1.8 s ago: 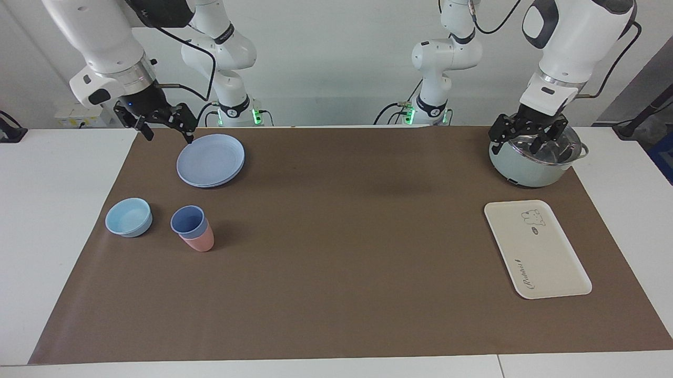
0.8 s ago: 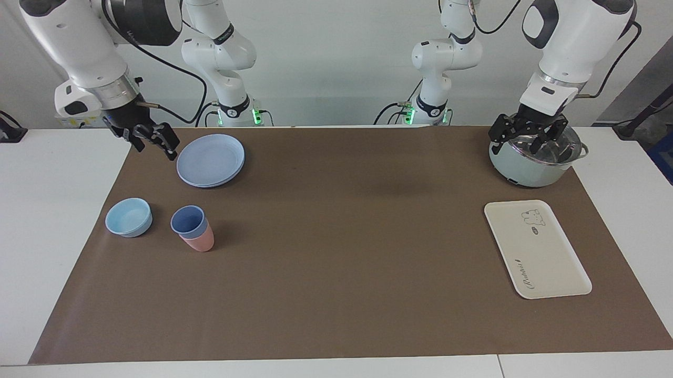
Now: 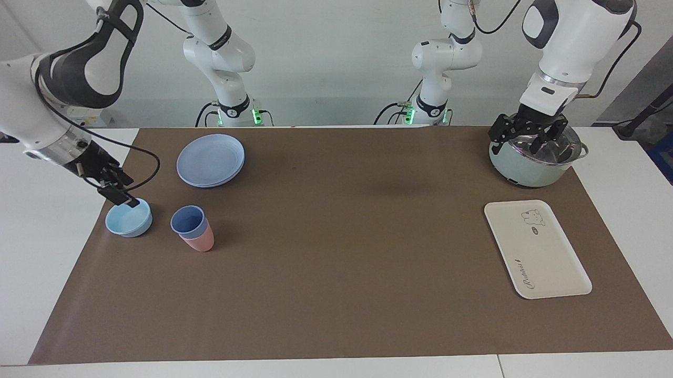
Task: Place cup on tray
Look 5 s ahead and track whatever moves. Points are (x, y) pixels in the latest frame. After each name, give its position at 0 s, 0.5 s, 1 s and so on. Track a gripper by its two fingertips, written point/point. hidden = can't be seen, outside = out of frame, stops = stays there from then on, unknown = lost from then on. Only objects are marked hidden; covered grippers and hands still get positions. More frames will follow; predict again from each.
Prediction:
blue cup: (192, 226) (192, 226) (192, 226) (192, 226) (193, 226) (199, 227) (216, 225) (260, 206) (315, 180) (347, 162) (359, 153)
pink cup: (196, 233) (196, 233) (196, 233) (196, 233) (196, 234) (201, 235) (218, 233) (262, 217) (313, 194) (344, 179) (355, 170)
robot's left gripper: (497, 151)/(533, 150) (497, 151)/(533, 150) (497, 151)/(533, 150) (497, 151)/(533, 150) (497, 151)/(533, 150) (497, 151)/(533, 150) (497, 151)/(533, 150) (501, 147)/(536, 146) (501, 136)/(537, 135) (482, 136)/(514, 134) (409, 135)/(439, 133)
robot's right gripper: (130, 184)/(136, 205) (143, 214)/(145, 237) (162, 232)/(160, 256) (189, 233)/(186, 258) (199, 229)/(195, 253) (208, 229)/(203, 253) (225, 230)/(222, 252) (269, 210)/(268, 233) (317, 184)/(319, 206) (342, 174)/(346, 195) (355, 162)/(361, 182)

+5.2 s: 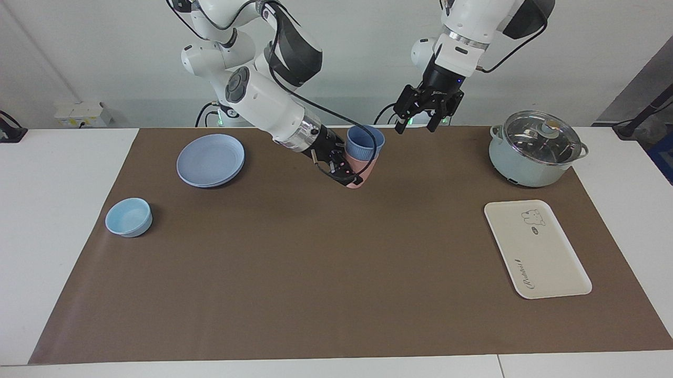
blue cup: (363, 150) (362, 150) (362, 149) (377, 148) (427, 151) (491, 181) (535, 223) (529, 231) stops
pink cup: (359, 167) (359, 167) (358, 168) (344, 174) (306, 188) (256, 210) (214, 233) (209, 239) stops
robot's left gripper: (401, 131)/(430, 129) (370, 139)/(393, 138) (378, 145)/(383, 145) (384, 130)/(386, 130) (434, 128)/(436, 128) (518, 174)/(520, 174) (561, 219)/(563, 219) (545, 227)/(546, 227) (533, 218)/(555, 220) (507, 181)/(545, 186) (473, 162)/(509, 165)
robot's right gripper: (355, 161)/(360, 181) (354, 161)/(359, 182) (353, 162)/(359, 182) (349, 165)/(354, 185) (320, 180)/(320, 203) (263, 206)/(254, 231) (224, 229)/(216, 253) (220, 234)/(212, 257) (223, 235)/(215, 259) (217, 231)/(209, 258) (190, 223)/(188, 248)

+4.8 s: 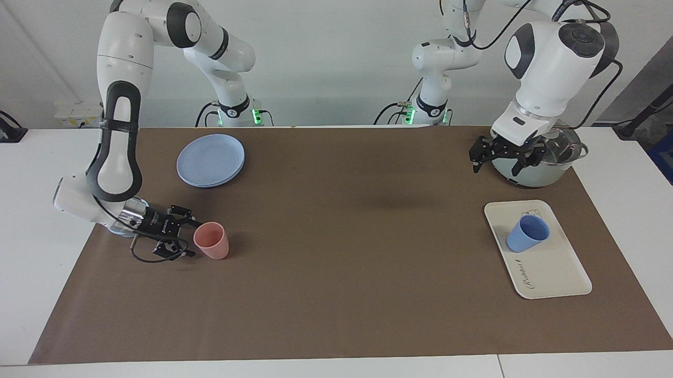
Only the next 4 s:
robot's left gripper: (477, 169)/(513, 172) (480, 145)/(517, 147) (482, 143)/(518, 145) (490, 136)/(526, 138) stops
robot's right gripper: (201, 228)/(195, 254) (161, 211)/(167, 233) (159, 184)/(182, 193) (170, 165)/(204, 170) (163, 150)/(196, 155) (157, 145)/(192, 150) (154, 141)/(191, 142) stops

